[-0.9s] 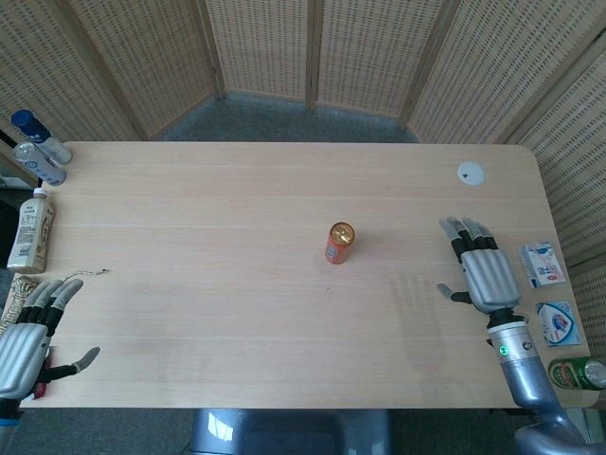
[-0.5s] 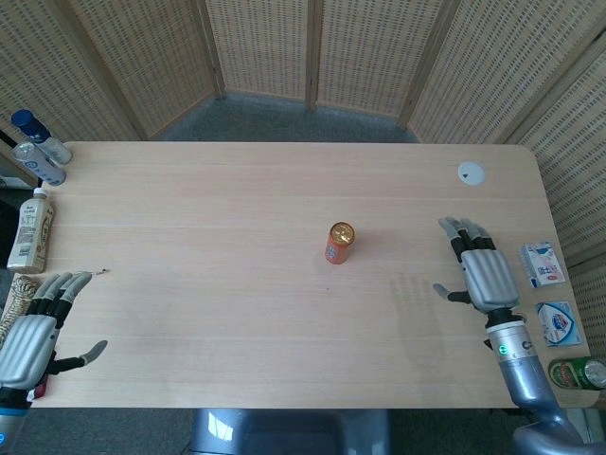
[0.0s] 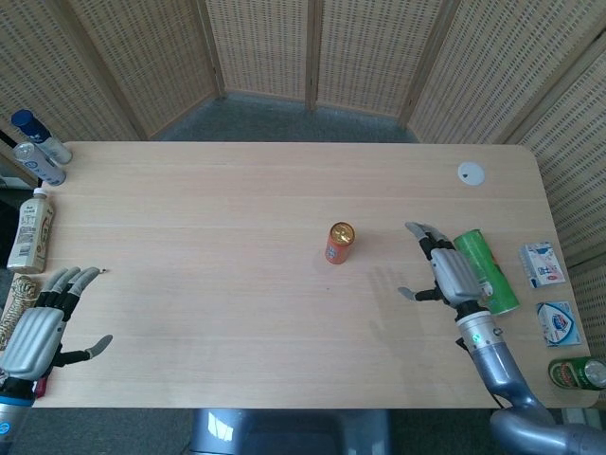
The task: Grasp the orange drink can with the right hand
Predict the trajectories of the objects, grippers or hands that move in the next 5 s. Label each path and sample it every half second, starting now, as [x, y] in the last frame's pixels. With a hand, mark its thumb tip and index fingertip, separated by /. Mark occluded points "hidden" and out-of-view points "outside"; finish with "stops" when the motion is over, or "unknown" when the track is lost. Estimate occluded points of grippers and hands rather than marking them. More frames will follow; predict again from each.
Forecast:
orange drink can: [340, 244] [340, 244] [340, 244] [339, 243] [338, 243] [337, 243] [337, 246] [334, 248] [342, 249] [350, 234] [356, 217]
left robot hand: [111, 337]/[98, 269] [105, 336]/[91, 270] [101, 337]/[86, 270] [98, 337]/[81, 271] [96, 338]/[80, 272] [96, 339]/[78, 273] [98, 338]/[81, 272] [99, 338]/[83, 272] [101, 337]/[85, 272] [98, 343]/[81, 277] [94, 348]/[75, 282]
right robot hand: [399, 289]/[406, 224] [356, 275]/[362, 212] [343, 270]/[349, 211] [332, 265]/[339, 209] [325, 262]/[333, 206] [326, 260]/[333, 212] [329, 258]/[341, 227] [328, 261]/[338, 227] [336, 261]/[347, 228] [344, 248]/[355, 212] [349, 234]/[360, 194]

